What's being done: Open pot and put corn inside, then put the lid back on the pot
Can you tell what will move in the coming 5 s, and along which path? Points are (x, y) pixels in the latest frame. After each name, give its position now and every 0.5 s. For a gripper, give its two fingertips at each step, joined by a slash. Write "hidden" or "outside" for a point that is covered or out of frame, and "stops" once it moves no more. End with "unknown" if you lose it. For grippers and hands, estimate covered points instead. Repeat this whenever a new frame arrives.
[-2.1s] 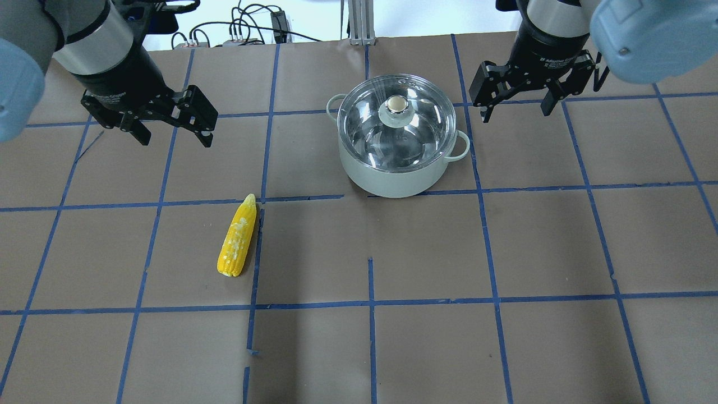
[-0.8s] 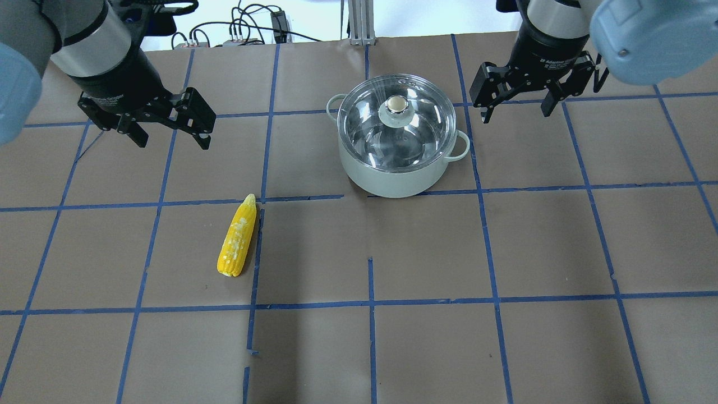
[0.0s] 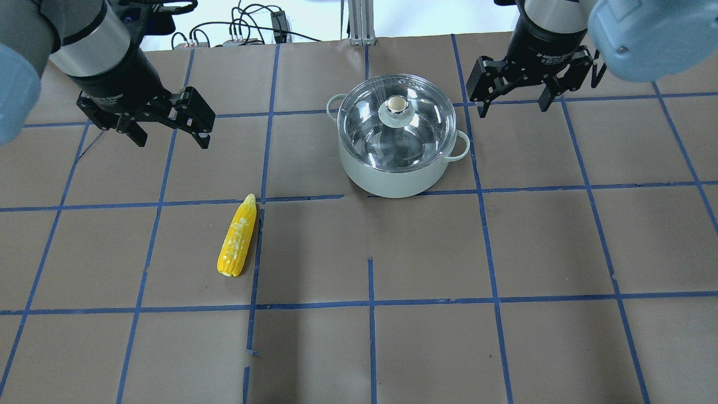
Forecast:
glass pot lid: (397, 122) (397, 122) (397, 122) (397, 122) (397, 122) (397, 122) (396, 124) (401, 119) (410, 110) (461, 95) (518, 92)
robot's left gripper: (147, 141)/(205, 143) (146, 141)/(205, 143) (146, 142)/(205, 143) (146, 142)/(204, 144) (146, 142)/(205, 144) (147, 143)/(205, 145) (146, 144)/(204, 146) (146, 144)/(204, 145) (148, 149)/(205, 150) (177, 194)/(226, 196) (199, 227)/(239, 232)
robot's right gripper: (481, 114)/(536, 109) (447, 104)/(502, 101) (393, 97)/(443, 95) (374, 93)/(420, 93) (372, 97)/(416, 97) (375, 101)/(413, 101) (384, 106)/(406, 106) (386, 103)/(410, 102) (397, 88)/(422, 88) (449, 70)/(477, 69) (508, 65)/(539, 65)

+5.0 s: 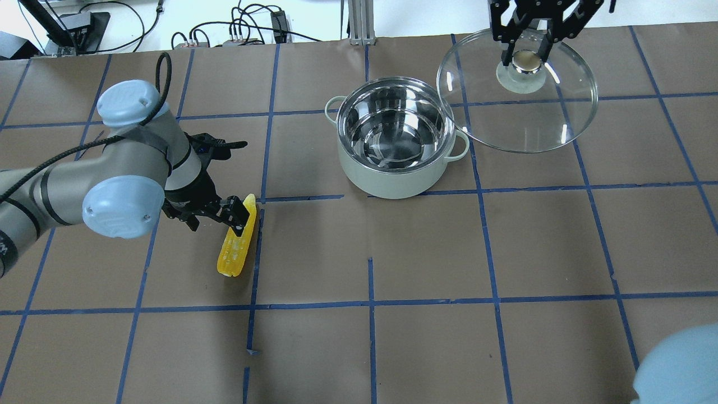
glass pot lid: (517, 91) (529, 103) (536, 113) (537, 116) (537, 117) (537, 116) (540, 115) (554, 111) (557, 110) (557, 110) (545, 111)
yellow corn cob: (237, 237) (237, 237) (236, 236) (240, 215) (255, 174) (303, 129) (358, 111) (374, 118) (380, 126) (384, 134) (387, 139)
robot's left gripper: (197, 226)/(238, 231) (212, 237)/(250, 242) (217, 243)/(250, 247) (227, 229)/(238, 230) (246, 183)/(257, 183) (299, 132)/(310, 130) (352, 105)/(364, 102) (368, 113)/(379, 111) (379, 127)/(389, 125) (370, 127)/(402, 122) (333, 108)/(378, 101)
robot's right gripper: (505, 65)/(536, 64) (523, 81)/(554, 80) (524, 86)/(556, 85) (524, 91)/(556, 90) (525, 90)/(556, 90) (525, 90)/(556, 89) (527, 88)/(558, 88) (543, 85)/(574, 85) stops

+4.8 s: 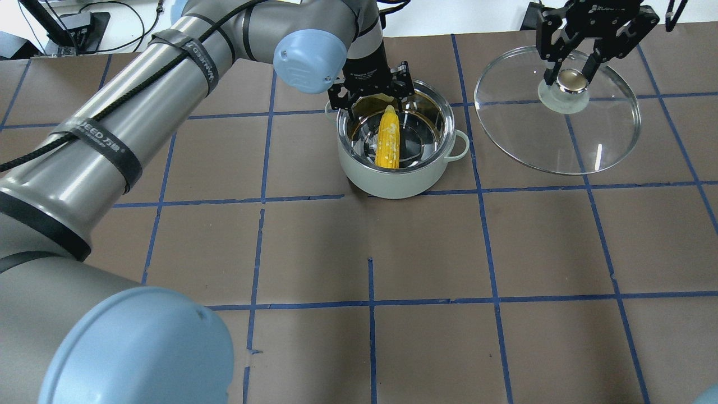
glass pot lid: (558, 110) (522, 112) (463, 118) (414, 124) (406, 129) (399, 129) (395, 125) stops
robot's left gripper: (353, 116)/(396, 108) (268, 99)/(317, 96) (181, 117)/(239, 115) (155, 125)/(216, 126) (142, 122)/(202, 122) stops
robot's right gripper: (547, 83)/(578, 83) (513, 86)/(544, 84) (431, 97)/(459, 94) (401, 105)/(426, 102) (395, 111)/(419, 108) (386, 116)/(409, 113) (383, 112)/(406, 109) stops

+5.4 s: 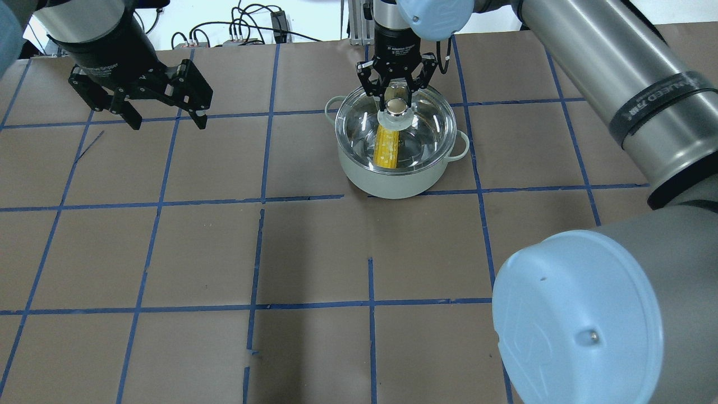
robot's right gripper: (383, 109)/(406, 106) (383, 108)/(406, 105) (382, 103)/(404, 100) (381, 102)/(404, 99) (382, 103)/(404, 100) (382, 104)/(405, 101) (382, 106)/(405, 103) (383, 105)/(406, 102) (379, 101)/(413, 96) (394, 74)/(440, 70) (464, 67)/(518, 62)

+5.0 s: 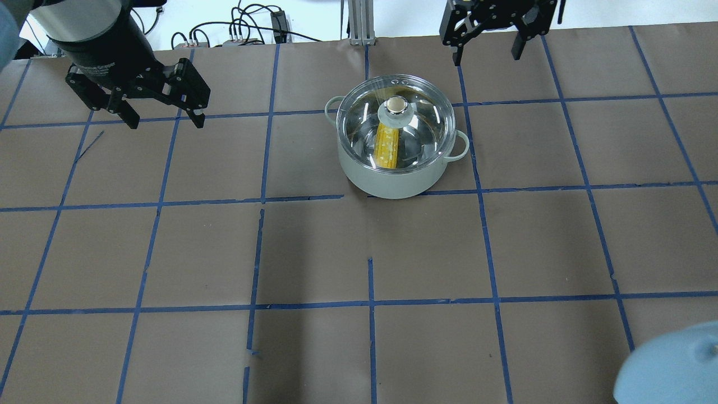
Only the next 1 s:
robot's right gripper: (458, 65)/(512, 60) (489, 100)/(546, 94) (493, 112)/(550, 105)

